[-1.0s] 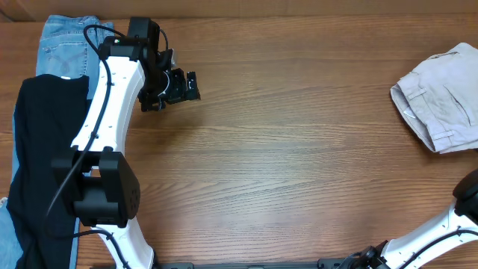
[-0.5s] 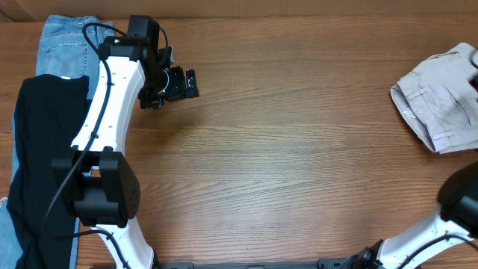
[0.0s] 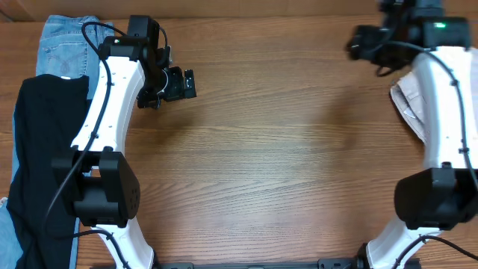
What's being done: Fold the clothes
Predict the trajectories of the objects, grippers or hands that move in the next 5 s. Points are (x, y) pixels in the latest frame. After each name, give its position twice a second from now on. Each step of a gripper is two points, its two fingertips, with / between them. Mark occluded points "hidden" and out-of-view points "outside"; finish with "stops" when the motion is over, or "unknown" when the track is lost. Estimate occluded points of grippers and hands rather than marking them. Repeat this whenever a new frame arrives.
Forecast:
robot's left gripper: (160, 103)/(194, 95) (150, 132)/(185, 122) (130, 114)/(172, 106) (124, 139)/(167, 133) (136, 157)/(176, 152) (143, 164)/(180, 160) (145, 168)/(182, 164) (145, 168)/(182, 164) (145, 168)/(182, 164) (145, 168)/(182, 164) (139, 152)/(177, 147)
robot's right gripper: (342, 49)/(371, 55) (329, 69)/(367, 77) (350, 71)/(394, 81) (344, 136)/(385, 143) (339, 153)/(379, 161) (341, 143)/(381, 148) (339, 151)/(377, 149) stops

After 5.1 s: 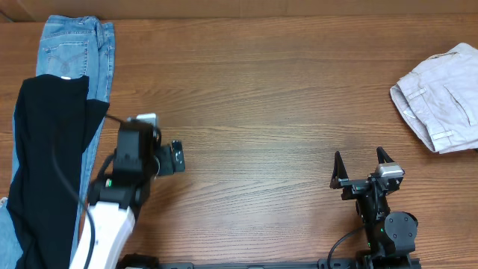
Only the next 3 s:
robot's left gripper: (137, 153)/(175, 148) (122, 161)/(162, 155) (120, 158)/(160, 154) (119, 159)/(161, 157) stops

